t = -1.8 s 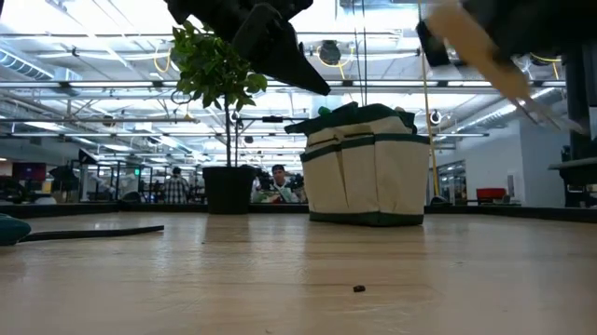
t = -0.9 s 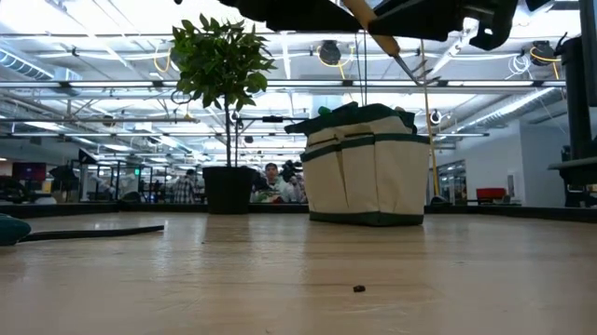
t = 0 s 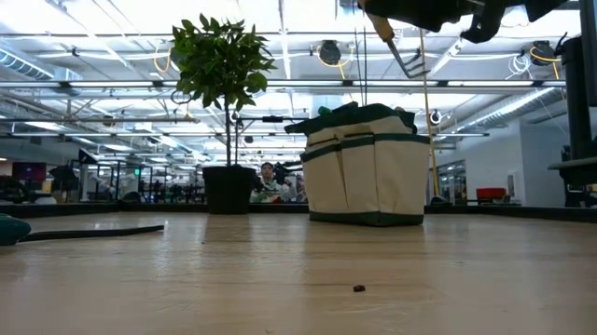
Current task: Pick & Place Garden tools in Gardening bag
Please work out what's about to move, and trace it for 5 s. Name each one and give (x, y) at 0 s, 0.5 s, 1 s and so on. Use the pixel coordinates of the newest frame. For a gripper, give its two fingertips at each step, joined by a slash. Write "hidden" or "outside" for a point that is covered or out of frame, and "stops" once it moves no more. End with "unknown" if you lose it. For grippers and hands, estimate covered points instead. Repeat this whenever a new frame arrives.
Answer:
beige and green canvas gardening bag: (365, 167) (365, 167) (364, 167) (363, 167) (363, 167) (366, 166) (379, 157) (387, 154) (377, 156) (377, 158) (384, 160)
hand rake with wooden handle: (386, 32) (371, 41) (358, 48) (347, 56) (335, 66) (327, 80) (332, 109) (350, 114) (357, 105) hidden hidden
robot's left gripper: outside outside outside (344, 24)/(347, 26) (345, 22)/(348, 23) (336, 41)/(339, 43) (325, 86)/(328, 86) (352, 62)/(354, 62) (353, 74)/(356, 76) (371, 80)/(374, 81) (387, 89)/(389, 90)
robot's right gripper: (372, 13)/(368, 11) (369, 16)/(363, 14) (373, 35)/(368, 28) (399, 100)/(390, 92) (394, 105)/(383, 98) (394, 114)/(393, 113) (394, 86)/(394, 86) (393, 86)/(393, 86) (389, 102)/(389, 102) (386, 96)/(386, 96) (387, 96)/(387, 96)

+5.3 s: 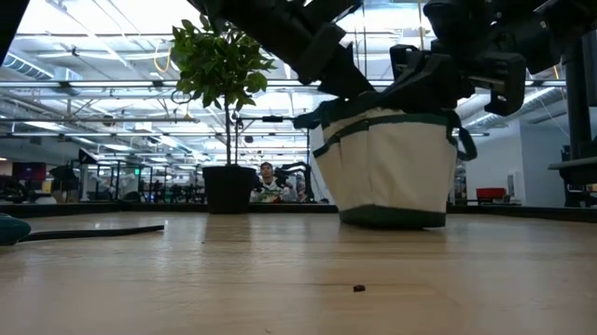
beige and green canvas gardening bag: (387, 162) (382, 162) (382, 161) (381, 160) (381, 161) (381, 162) (381, 162) (381, 162) (389, 163) (399, 165) (398, 161)
robot's left gripper: (379, 101)/(382, 103) (366, 48)/(369, 48) (322, 90)/(322, 87) (328, 109)/(332, 106) (326, 113)/(326, 113) (307, 127)/(307, 127) (328, 113)/(327, 114) (324, 117)/(324, 117) (321, 118)/(321, 118) (297, 97)/(296, 97) (294, 81)/(294, 82)
robot's right gripper: (388, 100)/(388, 100) (388, 100)/(388, 100) (387, 98)/(387, 98) (387, 97)/(387, 97) (387, 97)/(387, 97) (378, 37)/(369, 38) (359, 81)/(351, 84) (358, 105)/(349, 107) (361, 115)/(357, 115) (371, 140)/(368, 139) (376, 134)/(369, 133)

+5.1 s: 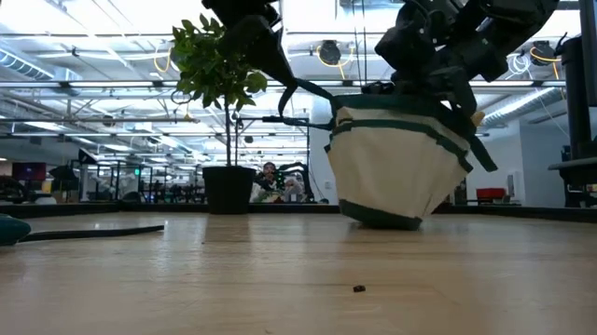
green-handled pruning shears: (11, 230) (11, 230) (11, 230) (11, 230) (11, 230) (11, 230) (11, 230) (11, 230) (11, 230) (15, 229) (39, 208)
robot's left gripper: (294, 85)/(294, 85) (276, 102)/(275, 103) (286, 96)/(286, 96) (289, 96)/(285, 99) (267, 104)/(260, 105) (265, 105)/(259, 105) (191, 123)/(187, 117) (29, 150)/(21, 143) outside outside outside
robot's right gripper: (372, 131)/(365, 131) (365, 123)/(357, 120) (368, 117)/(358, 116) (366, 113)/(355, 112) (357, 104)/(348, 102) (351, 94)/(345, 91) (344, 61)/(340, 60) (349, 73)/(344, 72) (348, 72)/(343, 71) (348, 71)/(344, 71) (355, 77)/(350, 78)

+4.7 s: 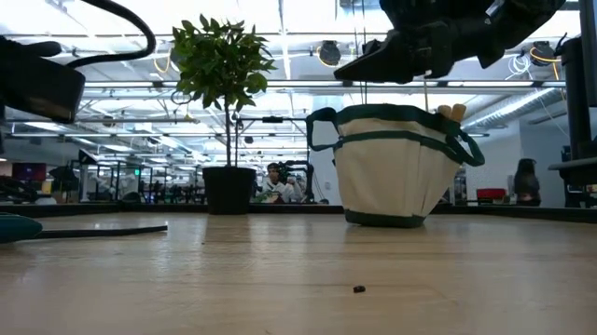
beige and green canvas gardening bag: (396, 165) (396, 165) (396, 165) (393, 165) (389, 165) (385, 166) (381, 166) stops
green-handled pruning shears: (17, 228) (54, 195) (258, 60) (317, 53) (341, 78) (365, 103) (366, 128) (371, 132) (375, 137) (377, 139) (380, 140)
robot's left gripper: outside (61, 205)/(59, 205) (287, 55)/(289, 52) (367, 3)/outside (387, 56)/(390, 53) (378, 98)/(382, 95) (381, 122)/(385, 121) (376, 126)/(380, 125) (382, 119)/(385, 118) (378, 117)/(382, 116) (322, 98)/(322, 97)
robot's right gripper: (351, 77)/(346, 78) (359, 75)/(353, 75) (428, 86)/(419, 89) (428, 107)/(420, 106) (422, 95)/(415, 94) (423, 98)/(416, 97) (424, 98)/(416, 96) (406, 87)/(402, 82) (395, 100)/(393, 96) (397, 122)/(397, 122) (393, 100)/(391, 97)

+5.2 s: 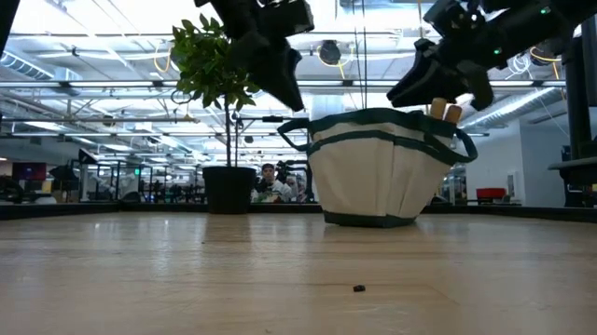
beige and green canvas gardening bag: (378, 167) (386, 167) (389, 167) (390, 167) (385, 166) (376, 165) (365, 164) (374, 167) stops
green-handled pruning shears: (382, 140) (391, 137) (393, 137) (395, 137) (391, 136) (383, 134) (370, 130) (376, 136) stops
robot's left gripper: (304, 109)/(300, 110) (306, 112)/(299, 116) (328, 107)/(321, 113) (332, 126)/(325, 132) (335, 124)/(327, 131) (335, 124)/(335, 124) (349, 110)/(348, 112) (328, 119)/(320, 126) (323, 127)/(310, 137) (329, 129)/(315, 140) (332, 148)/(318, 158)
robot's right gripper: (400, 98)/(396, 93) (445, 90)/(433, 83) (462, 101)/(450, 95) (477, 117)/(464, 110) (472, 125)/(457, 116) (446, 126)/(440, 121) (437, 121)/(432, 117) stops

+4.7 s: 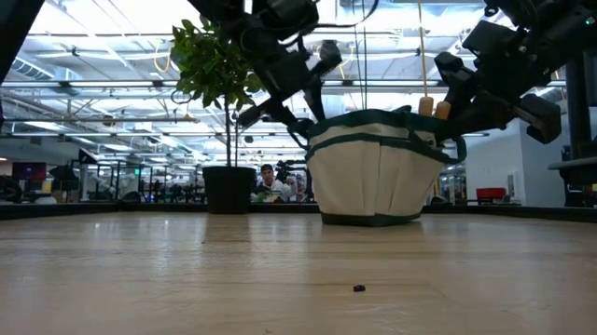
beige and green canvas gardening bag: (374, 167) (374, 167) (373, 156) (364, 156) (361, 162) stops
green-handled pruning shears: (376, 136) (376, 135) (372, 116) (361, 108) (357, 114) (358, 117) (360, 110) (359, 114) stops
robot's left gripper: (328, 133)/(314, 144) (328, 151)/(323, 154) (343, 137)/(343, 137) (341, 126)/(341, 126) (328, 136)/(328, 137) (326, 138)/(326, 138) (336, 131)/(336, 131) (336, 131)/(332, 135) (324, 110)/(316, 121) (352, 41)/(351, 40) (382, 79)/(382, 79)
robot's right gripper: (441, 125)/(435, 120) (439, 124)/(434, 119) (431, 113)/(425, 109) (418, 118)/(413, 114) (419, 121)/(413, 112) (422, 125)/(415, 114) (416, 121)/(410, 114) (418, 123)/(410, 114) (425, 105)/(413, 94) (422, 82)/(412, 75) (419, 92)/(408, 84)

